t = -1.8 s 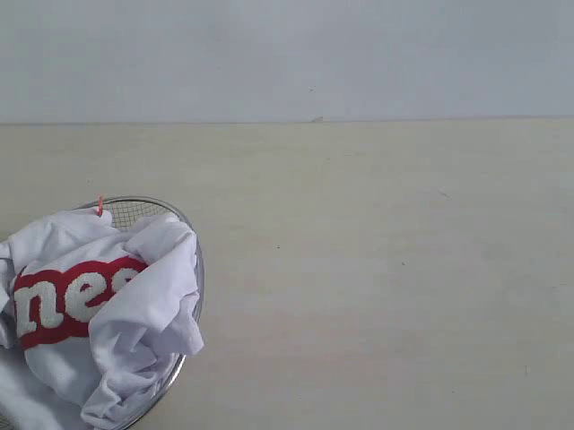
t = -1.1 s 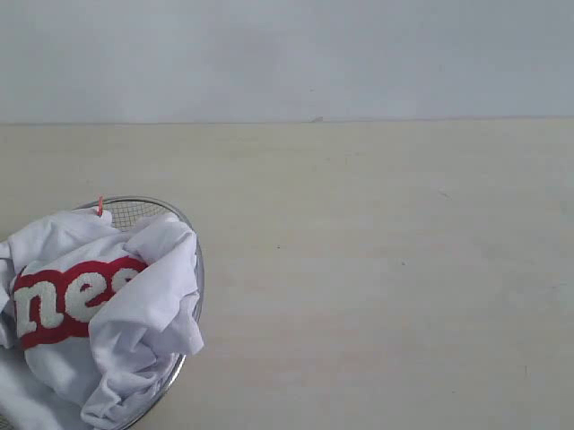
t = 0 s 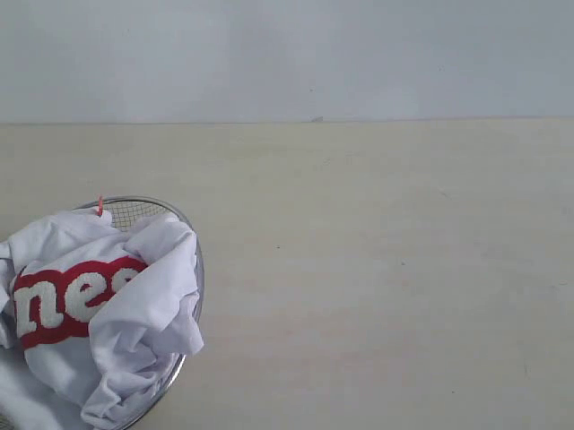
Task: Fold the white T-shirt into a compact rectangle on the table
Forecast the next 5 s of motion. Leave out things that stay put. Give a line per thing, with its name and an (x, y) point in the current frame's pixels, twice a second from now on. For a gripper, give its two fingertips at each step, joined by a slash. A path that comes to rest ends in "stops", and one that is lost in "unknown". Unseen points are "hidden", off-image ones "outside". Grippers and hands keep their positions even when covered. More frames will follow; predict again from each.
white T-shirt with red lettering: (94, 319) (94, 319) (94, 319) (94, 319) (94, 319) (94, 319) (94, 319) (94, 319) (99, 308) (106, 294) (112, 279)
robot's left gripper: outside outside outside outside outside (26, 97)/(30, 95) (21, 117)/(25, 116) (15, 143)/(19, 143) (14, 142)/(18, 142) (12, 144)/(16, 143) (9, 142)/(13, 142)
robot's right gripper: outside outside outside outside (429, 105)/(429, 105) (319, 49)/(319, 49) (200, 165)/(238, 168) (158, 225)/(213, 226) (144, 260)/(196, 255) (164, 240)/(165, 240) (138, 129)/(139, 129)

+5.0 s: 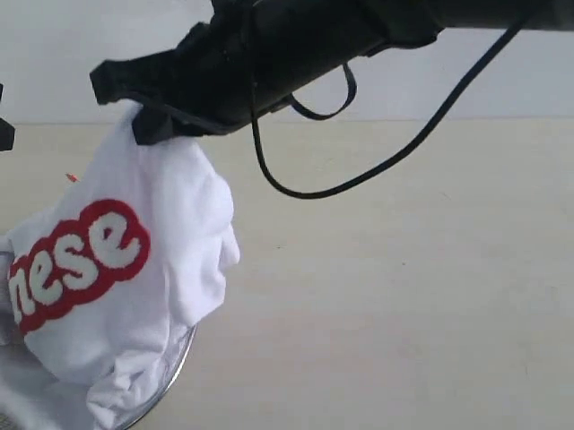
white T-shirt with red lettering: (112, 279) (112, 245) (112, 238) (112, 237) (112, 235) (111, 234) (111, 234) (112, 235) (126, 234) (144, 222) (169, 181)
robot's left gripper: (9, 142)/(13, 142) (4, 143)/(8, 143) (14, 207)/(31, 208) (25, 313)/(85, 307) (63, 394)/(120, 373) (93, 351)/(139, 343) (100, 353)/(145, 340) (127, 370)/(180, 363) (160, 297)/(164, 297) (162, 138)/(164, 137) (165, 72)/(168, 71)
robot's right gripper: (138, 129)/(139, 129) (124, 57)/(125, 57) (119, 41)/(121, 41) (124, 41)/(125, 42) (125, 38)/(126, 38) (125, 36)/(126, 37) (125, 36)/(126, 37) (125, 36)/(126, 36) (137, 50)/(138, 50) (173, 64)/(174, 64) outside

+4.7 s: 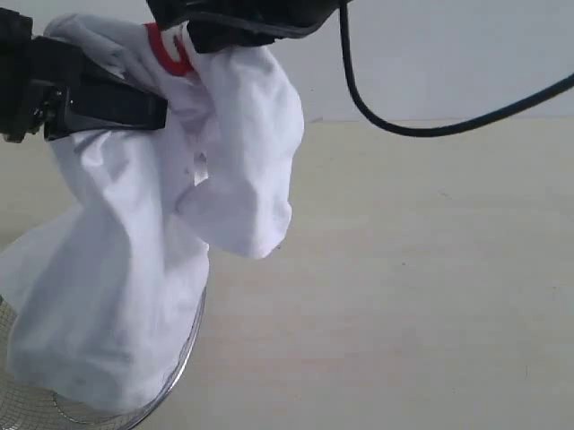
white T-shirt with red lettering: (151, 215) (181, 159) (257, 164) (324, 191) (304, 248) (295, 269) (289, 279) (288, 284) (285, 299) (290, 298) (295, 296)
robot's left gripper: (163, 117)/(166, 116) (164, 20)/(167, 19) (236, 46)/(239, 44) (293, 118)/(296, 117) (329, 165)/(332, 165) (321, 194)/(324, 194) (312, 199)/(315, 199) (311, 201)/(314, 201) (287, 235)/(326, 241) (207, 178)/(241, 181) (202, 181)/(236, 186)
robot's right gripper: (195, 39)/(196, 39) outside outside (430, 39)/(430, 39) (405, 123)/(406, 123) (414, 134)/(425, 133) (405, 126)/(433, 127) (403, 231)/(405, 231) (404, 259)/(404, 259) (454, 240)/(454, 241) (457, 217)/(457, 217)

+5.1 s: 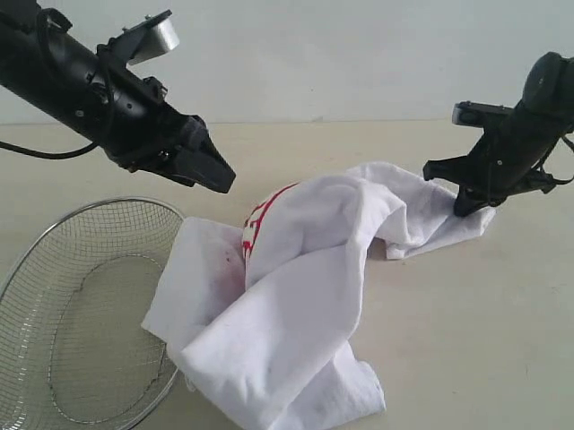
white T-shirt with red lettering: (296, 296) (302, 296) (302, 296) (306, 295) (334, 293) (349, 292) stops
robot's left gripper: (200, 182)/(234, 187) (199, 181)/(233, 187) (199, 176)/(233, 182) (200, 175)/(235, 180) (202, 176)/(236, 180) (202, 176)/(236, 180) (223, 168)/(233, 168) (243, 246)/(246, 246) (254, 250)/(256, 251) (252, 246)/(255, 248) (249, 253)/(251, 255)
robot's right gripper: (459, 212)/(459, 212) (500, 161)/(500, 161) (458, 209)/(458, 209) (475, 223)/(475, 223) (540, 220)/(540, 220) (555, 216)/(555, 216) (452, 155)/(452, 155) (428, 183)/(428, 183) (428, 190)/(428, 190) (406, 192)/(406, 192) (407, 190)/(407, 190)

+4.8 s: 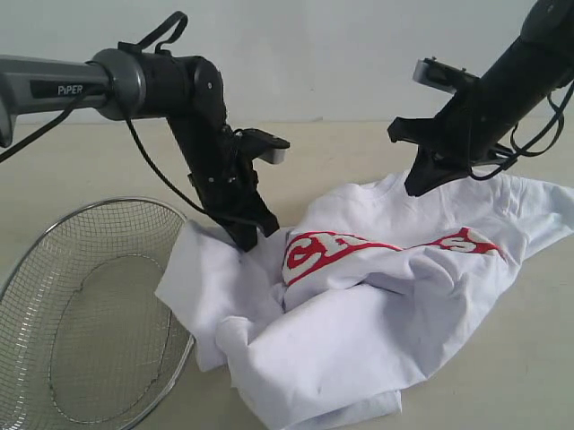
white T-shirt with red lettering: (351, 292) (352, 292) (350, 283) (346, 274) (342, 265) (338, 257) (331, 254) (325, 251) stops
robot's left gripper: (250, 248)/(252, 250) (246, 252)/(248, 253) (239, 227)/(240, 229) (231, 205)/(233, 206) (210, 193)/(212, 195) (208, 181)/(210, 182) (182, 171)/(184, 172) stops
robot's right gripper: (407, 191)/(407, 191) (407, 189)/(407, 189) (406, 187)/(407, 187) (426, 188)/(426, 188) (431, 184)/(431, 184) (483, 190)/(483, 190) (481, 224)/(481, 224) (497, 230)/(497, 230) (489, 228)/(489, 228) (490, 237)/(490, 237) (484, 245)/(484, 245)

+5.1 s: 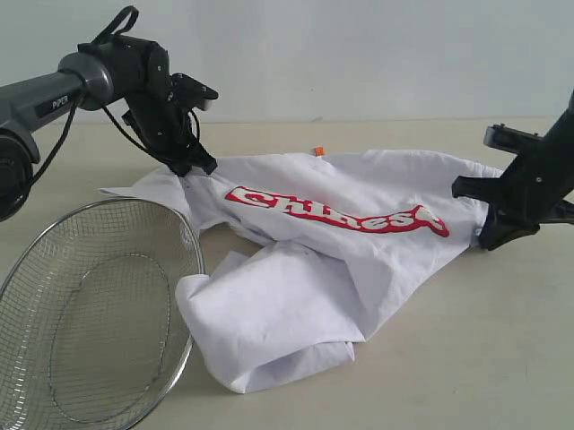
robot's left gripper: (181, 173)/(183, 174) (181, 173)/(183, 174) (180, 173)/(182, 174) (180, 173)/(182, 174) (180, 173)/(182, 175) (180, 173)/(182, 174) (227, 141)/(229, 142) (228, 100)/(231, 100) (219, 147)/(222, 147) (201, 134)/(204, 135) (201, 133)/(204, 134)
robot's right gripper: (480, 244)/(480, 244) (474, 233)/(474, 233) (474, 237)/(475, 237) (499, 249)/(499, 249) (556, 262)/(556, 262) (560, 243)/(560, 243) (528, 184)/(570, 198) (440, 214)/(458, 233) (387, 305)/(409, 321) (355, 351)/(382, 360) (342, 341)/(367, 350)

